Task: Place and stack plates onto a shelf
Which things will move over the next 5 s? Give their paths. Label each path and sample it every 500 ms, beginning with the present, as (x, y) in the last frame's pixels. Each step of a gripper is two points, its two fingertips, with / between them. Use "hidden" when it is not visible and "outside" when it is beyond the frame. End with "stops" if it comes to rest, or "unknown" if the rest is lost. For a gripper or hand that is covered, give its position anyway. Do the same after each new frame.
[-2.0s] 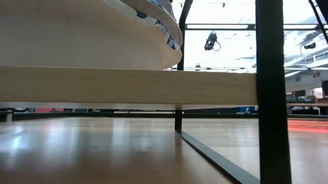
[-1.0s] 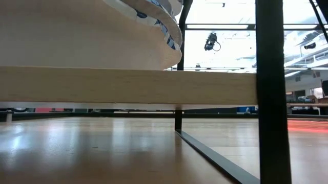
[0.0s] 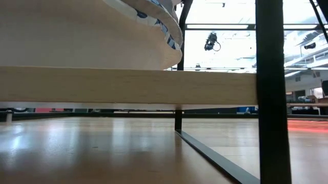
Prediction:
blue-patterned paper plate: (105, 14) (106, 18) (108, 22) (109, 24) (109, 25) stops
robot's right gripper: (124, 8)/(126, 21) (125, 8)/(126, 21) (126, 16)/(126, 17) (127, 10)/(127, 10) (120, 15)/(120, 16) (114, 4)/(116, 16) (113, 8)/(116, 30) (124, 7)/(124, 27) outside/(159, 1) (196, 0)/(194, 12) (228, 27)/(225, 37)

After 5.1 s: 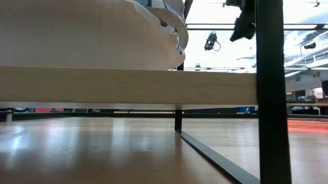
orange translucent plate: (314, 123) (314, 123) (314, 123) (314, 123) (314, 123) (314, 123) (302, 116) (284, 119) (245, 108) (201, 90) (173, 78)
robot's left gripper: (95, 0)/outside (99, 28)/(95, 20) (101, 24)/(97, 15) (101, 24)/(97, 15) (101, 24)/(97, 15) (101, 24)/(97, 15) (101, 24)/(97, 15) (101, 24)/(97, 15) (101, 23)/(97, 15) (101, 23)/(97, 15) (107, 27)/(108, 21)
robot's right gripper: (234, 30)/(231, 40) (260, 57)/(255, 65) (276, 98)/(273, 100) (276, 112)/(276, 112) (286, 122)/(285, 123) (286, 124)/(285, 124) (287, 124)/(287, 124) (277, 119)/(277, 119) (246, 102)/(246, 102) (208, 79)/(208, 79) (190, 60)/(190, 60)

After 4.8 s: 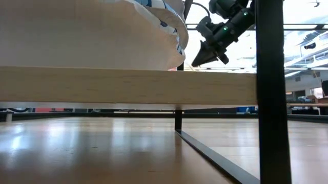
robot's left gripper: (103, 24)/(101, 17) (117, 34)/(120, 30) (134, 38)/(138, 34) (138, 39)/(143, 36) (138, 35)/(143, 31) (137, 36)/(142, 32) (137, 36)/(139, 34) stops
robot's right gripper: (193, 66)/(193, 66) (187, 52)/(187, 52) (186, 49)/(186, 49) (184, 41)/(184, 41) (182, 35)/(182, 35) (178, 38)/(179, 38) (178, 36)/(178, 36) (178, 36)/(178, 37) (177, 35)/(177, 36) (173, 32)/(178, 37) (169, 24)/(174, 33)

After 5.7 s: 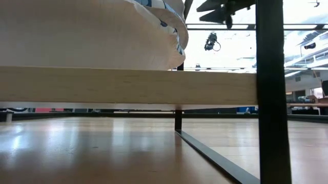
robot's left gripper: (138, 35)/(138, 35) (139, 32)/(139, 32) (139, 22)/(139, 22) (104, 20)/(104, 19) (19, 26)/(18, 25) outside outside outside outside outside outside
robot's right gripper: (195, 11)/(198, 20) (217, 2)/(218, 11) (221, 12)/(223, 20) stops

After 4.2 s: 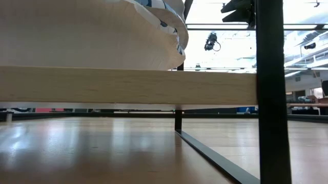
robot's left gripper: outside outside outside outside (90, 12)/outside (127, 4)/outside outside outside (82, 13)/(78, 8) (81, 19)/(76, 14) (81, 23)/(76, 18)
robot's right gripper: (221, 12)/(222, 21) (221, 12)/(222, 21) (221, 12)/(222, 21) (215, 16)/(217, 24) (196, 21)/(199, 28) (185, 18)/(187, 27) (192, 2)/(193, 13) outside/(219, 2) outside outside/(257, 8) (263, 12)/(256, 23)

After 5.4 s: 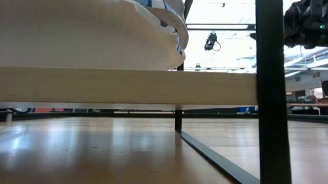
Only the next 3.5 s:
robot's left gripper: (81, 28)/(77, 23) (84, 35)/(79, 32) (86, 46)/(81, 43) (85, 47)/(81, 44) (85, 46)/(81, 42) (86, 43)/(81, 39) stops
robot's right gripper: (255, 26)/(250, 35) (253, 38)/(248, 47) (253, 41)/(248, 49) (253, 49)/(248, 55) stops

